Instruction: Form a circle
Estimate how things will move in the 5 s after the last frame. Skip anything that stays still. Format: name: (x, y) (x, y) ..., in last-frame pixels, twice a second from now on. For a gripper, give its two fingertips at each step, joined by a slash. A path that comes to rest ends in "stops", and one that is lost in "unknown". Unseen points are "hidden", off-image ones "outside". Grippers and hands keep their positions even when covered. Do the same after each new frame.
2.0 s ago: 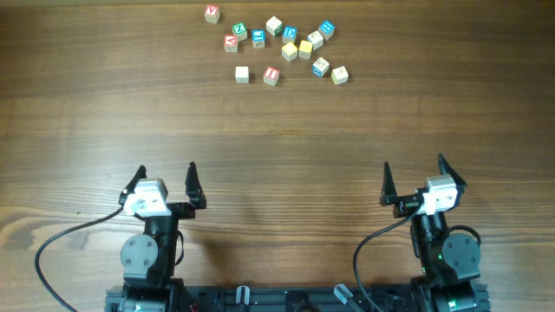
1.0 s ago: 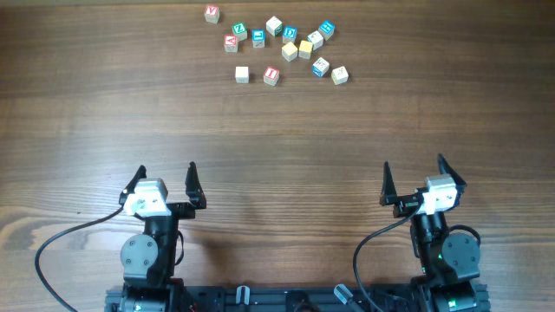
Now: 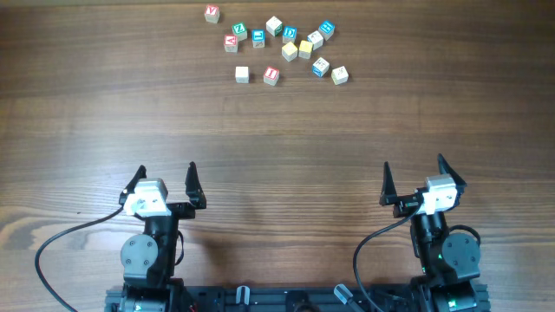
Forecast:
red letter A block: (231, 43) (231, 43) (231, 43) (231, 43) (231, 43) (231, 43) hidden hidden hidden hidden (258, 122)
robot's left gripper: (145, 167)/(191, 163) (145, 167)/(191, 163) (144, 165)/(190, 162) (98, 157)/(166, 169) outside outside (220, 35)/(234, 34) (222, 44)/(246, 43) (229, 38)/(236, 38) (190, 22)/(201, 22) (235, 100)/(244, 101)

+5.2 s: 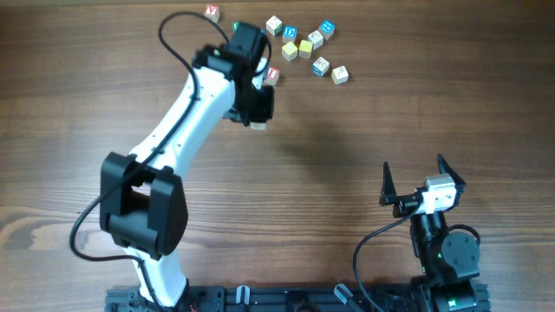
robot's left gripper: (256, 116)/(264, 116) (256, 121)/(264, 121) (254, 122)/(265, 121) (246, 120)/(275, 119) (259, 28)/(259, 28) (250, 56)/(257, 56) (239, 70)/(243, 70) (240, 72)/(241, 72) (226, 81)/(226, 81) (219, 88)/(242, 87) (228, 88)/(263, 86)

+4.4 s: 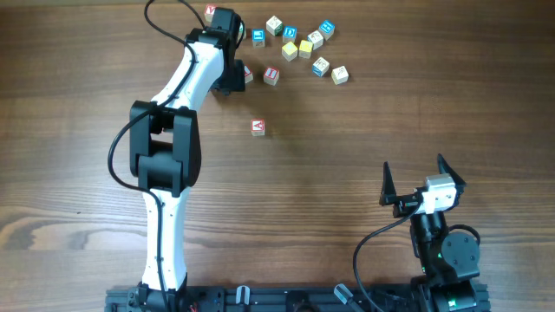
red letter I block: (245, 75) hidden hidden hidden hidden hidden hidden (231, 78) (229, 93) (242, 137) hidden
robot's left gripper: (213, 87)/(238, 87) (228, 90)/(261, 88) (236, 77)/(259, 73) (229, 79)/(246, 76) (232, 73)/(243, 71) (227, 82)/(244, 82) (228, 80)/(242, 79) (229, 77)/(236, 77) (214, 74)/(223, 73) (240, 140)/(248, 141) (274, 138)/(281, 140)

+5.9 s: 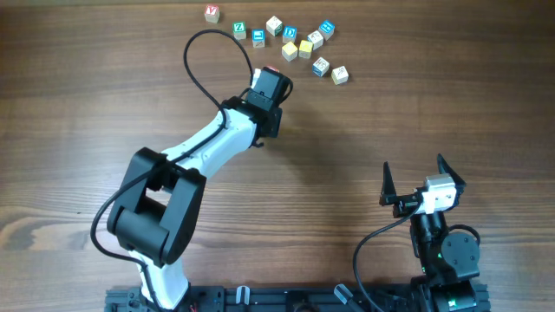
robot's left gripper: (254, 115)/(262, 117) (243, 96)/(251, 97) (239, 113)/(247, 114) (252, 114)/(259, 114) (256, 115)/(263, 116) (254, 114)/(263, 116) (250, 113)/(266, 117) (252, 115)/(262, 118) (251, 117)/(261, 120) stops

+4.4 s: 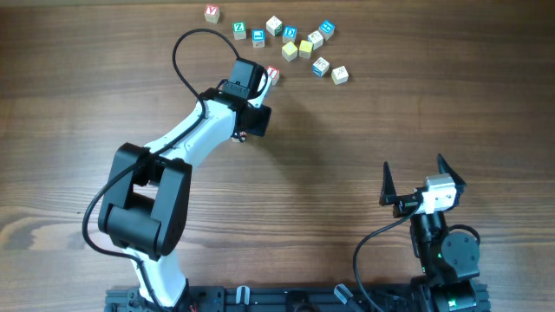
robot's left gripper: (250, 118)/(260, 121) (248, 118)/(262, 123) (244, 119)/(264, 126) (247, 115)/(262, 121) (260, 119)/(260, 119) (256, 120)/(256, 120) (255, 119)/(255, 119) (232, 103)/(238, 104) (235, 104)/(253, 110) (240, 112)/(257, 118) (248, 114)/(260, 119)

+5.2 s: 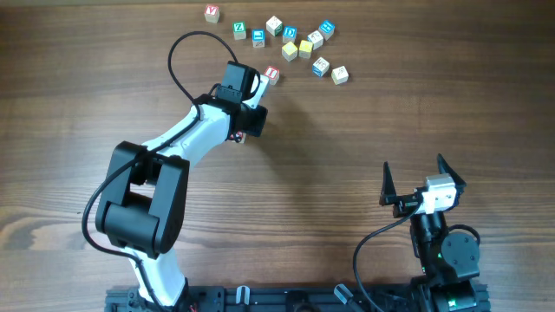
robot's left gripper: (248, 115)/(260, 119) (250, 116)/(262, 121) (248, 112)/(266, 119) (252, 115)/(266, 120) (247, 113)/(261, 118) (247, 112)/(260, 117) (248, 115)/(262, 120) (247, 115)/(266, 122) (198, 65)/(239, 63) (129, 83)/(168, 67) (129, 83)/(168, 67)

